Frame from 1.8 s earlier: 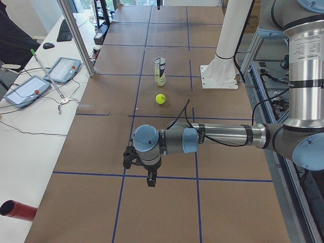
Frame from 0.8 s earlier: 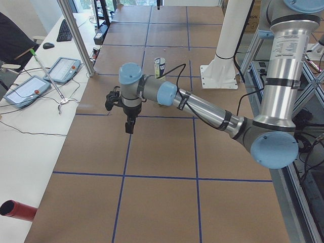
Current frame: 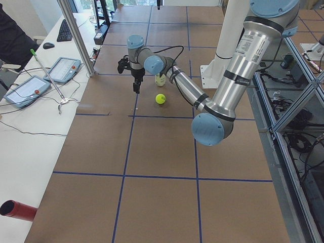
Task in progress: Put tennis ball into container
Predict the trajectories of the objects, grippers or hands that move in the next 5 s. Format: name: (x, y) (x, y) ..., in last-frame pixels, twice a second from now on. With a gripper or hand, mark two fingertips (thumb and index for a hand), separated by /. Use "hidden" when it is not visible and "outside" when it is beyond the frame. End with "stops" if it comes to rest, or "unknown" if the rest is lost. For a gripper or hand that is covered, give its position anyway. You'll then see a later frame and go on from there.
yellow tennis ball: (160, 99) (160, 99) (160, 99) (160, 99) (160, 99) (160, 99) (158, 85) (156, 69) (154, 56) (156, 54) (157, 54)
robot gripper: (136, 93)/(138, 90) (145, 96)/(146, 92) (154, 98)/(154, 94) (157, 100)/(157, 96) (160, 102)/(159, 97) (161, 103)/(160, 97) (159, 89)/(158, 84) (156, 73)/(156, 68) (154, 59)/(154, 54) (156, 58)/(156, 53) (157, 57)/(157, 52)
person's hand: outside outside (29, 59)/(28, 63) (31, 57)/(32, 60) (31, 53)/(34, 56) (30, 47)/(33, 50) (30, 48)/(33, 51) (30, 50)/(33, 53) (30, 52)/(33, 55) (29, 54)/(32, 57) (28, 56)/(31, 58)

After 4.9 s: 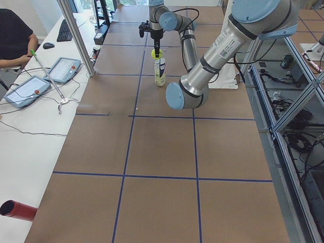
yellow tennis ball: (157, 54) (158, 57) (159, 60) (160, 63) stops
robot gripper: (157, 57)/(157, 52) (158, 57)/(158, 52) (160, 57)/(160, 52) (161, 58)/(161, 53) (147, 79)/(150, 73) (133, 100)/(140, 92) (133, 139)/(140, 130) (135, 181)/(141, 171) (137, 203)/(142, 192) (136, 195)/(140, 185) (139, 192)/(141, 182)

